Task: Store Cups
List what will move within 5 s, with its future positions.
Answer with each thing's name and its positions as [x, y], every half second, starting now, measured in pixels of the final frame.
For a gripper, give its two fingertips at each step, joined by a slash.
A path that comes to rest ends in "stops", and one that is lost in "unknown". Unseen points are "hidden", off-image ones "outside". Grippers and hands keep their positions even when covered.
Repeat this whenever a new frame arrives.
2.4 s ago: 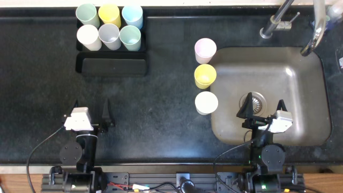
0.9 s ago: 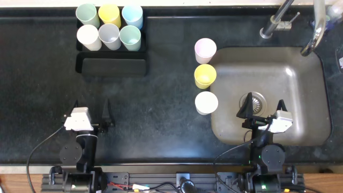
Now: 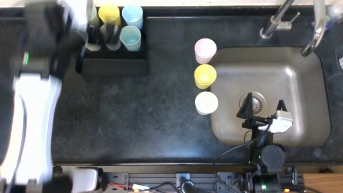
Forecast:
pink cup: [205, 50] [205, 50] [205, 50] [205, 50] [204, 51] [196, 42] [128, 48] [73, 54] [70, 54] [80, 54] [84, 57]
robot's left gripper: [92, 22]/[121, 23] [180, 38]/[206, 39] [175, 43]/[200, 43] [178, 47]/[202, 48] [178, 51]/[200, 52] [188, 44]/[188, 44] [64, 33]/[65, 33] [64, 63]/[64, 63] [61, 60]/[61, 60] [68, 61]/[68, 61] [75, 64]/[75, 64]

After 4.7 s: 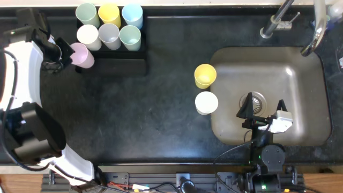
yellow cup: [205, 76] [205, 76] [205, 76] [205, 76] [205, 76] [205, 76] [191, 70] [154, 55] [124, 45] [115, 50] [107, 56]
robot's left gripper: [70, 62]/[71, 62] [74, 64]/[75, 63] [65, 72]/[84, 55] [134, 50]/[162, 45] [181, 80]/[207, 81] [181, 80]/[207, 81] [186, 76]/[195, 75] [187, 73]/[187, 73] [106, 55]/[106, 55] [98, 67]/[99, 66] [96, 65]/[96, 65]

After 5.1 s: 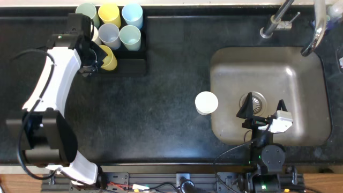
robot's left gripper: [96, 66]/[97, 65] [99, 68]/[102, 65] [91, 75]/[109, 57] [60, 121]/[81, 96] [64, 89]/[96, 88] [78, 100]/[107, 99] stops
robot's right gripper: [252, 95]/[282, 101] [252, 95]/[282, 101] [252, 95]/[282, 101] [252, 94]/[282, 101] [252, 94]/[282, 101] [252, 95]/[282, 101] [252, 94]/[282, 101] [252, 94]/[282, 101] [252, 95]/[282, 101] [254, 91]/[291, 91] [215, 99]/[240, 86]

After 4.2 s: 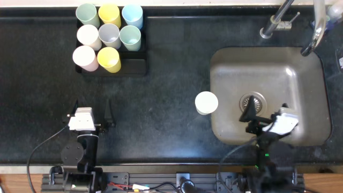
white cup: [206, 103] [206, 103] [206, 103] [206, 103] [207, 103] [183, 63] [160, 42] [150, 50] [140, 58] [136, 62] [136, 61]
robot's right gripper: [253, 99]/[283, 106] [233, 98]/[264, 87] [216, 98]/[239, 84] [214, 102]/[234, 88] [223, 98]/[224, 97] [210, 71]/[210, 71] [153, 25]/[153, 25] [142, 50]/[142, 50] [146, 55]/[146, 55] [148, 59]/[148, 59] [139, 67]/[154, 47]

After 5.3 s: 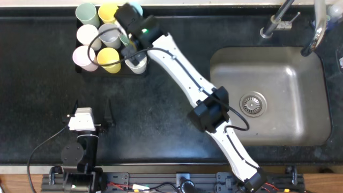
robot's right gripper: [138, 55]/[156, 35] outside [248, 57]/[283, 62] [243, 81]/[273, 87] [244, 97]/[272, 103] [258, 95]/[287, 104] [258, 95]/[287, 104] [238, 98]/[267, 98] [235, 99]/[265, 97] stops

